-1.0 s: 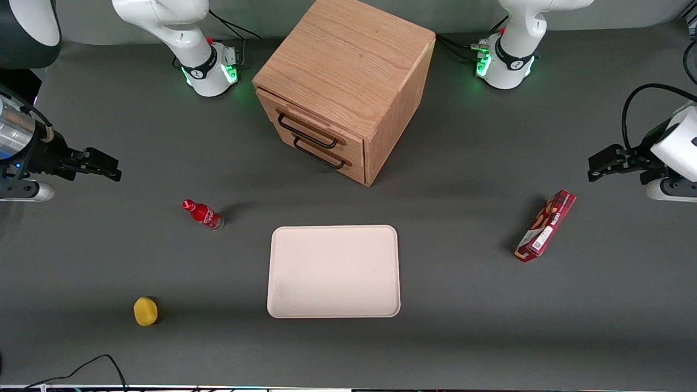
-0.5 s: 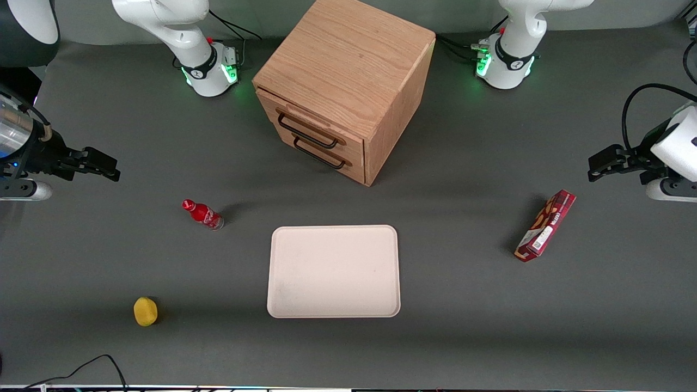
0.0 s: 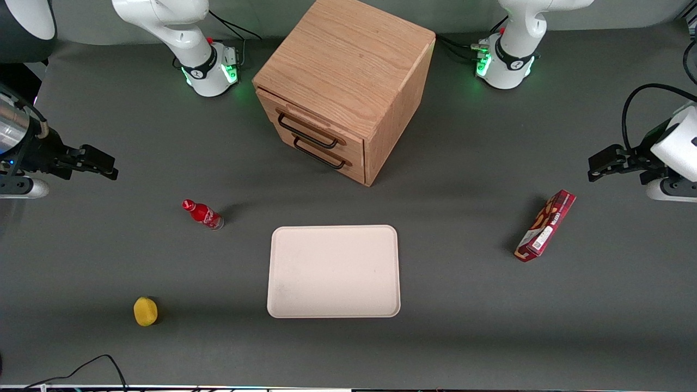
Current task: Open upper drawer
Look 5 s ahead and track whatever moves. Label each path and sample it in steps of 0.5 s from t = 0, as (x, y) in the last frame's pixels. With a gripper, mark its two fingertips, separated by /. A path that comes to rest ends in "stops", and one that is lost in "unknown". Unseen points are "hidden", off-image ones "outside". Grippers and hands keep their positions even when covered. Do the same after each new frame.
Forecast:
upper wooden drawer with black handle: (333, 86) (333, 86) (333, 86) (333, 86) (333, 86) (333, 86) (333, 86) (333, 87) (329, 94) (316, 115) (305, 131)
gripper: (72, 176)/(115, 176) (126, 157)/(166, 142) (207, 145)/(233, 112) (247, 157)/(264, 124) (277, 161)/(293, 131) (288, 160)/(304, 131) (294, 158)/(310, 130) (294, 161)/(311, 133) (289, 171)/(306, 144) (273, 197)/(290, 169) (255, 212)/(272, 183)

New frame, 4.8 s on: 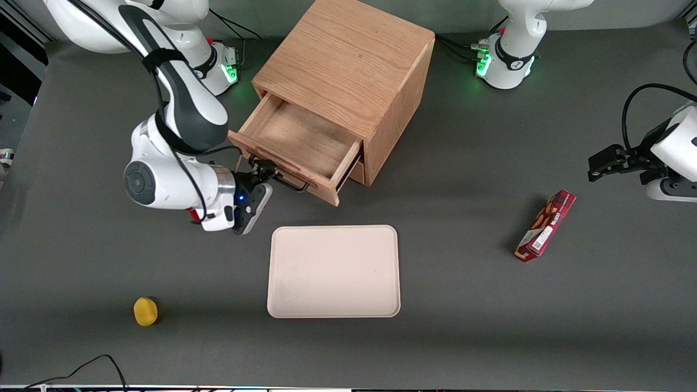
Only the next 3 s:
upper wooden drawer with black handle: (309, 125) (301, 138) (293, 150) (286, 163) stops
gripper: (264, 204)/(280, 176) (250, 219)/(267, 190) (241, 236)/(258, 206) (232, 249)/(248, 218) (218, 249)/(234, 216) (181, 190)/(215, 163) (143, 153)/(186, 153)

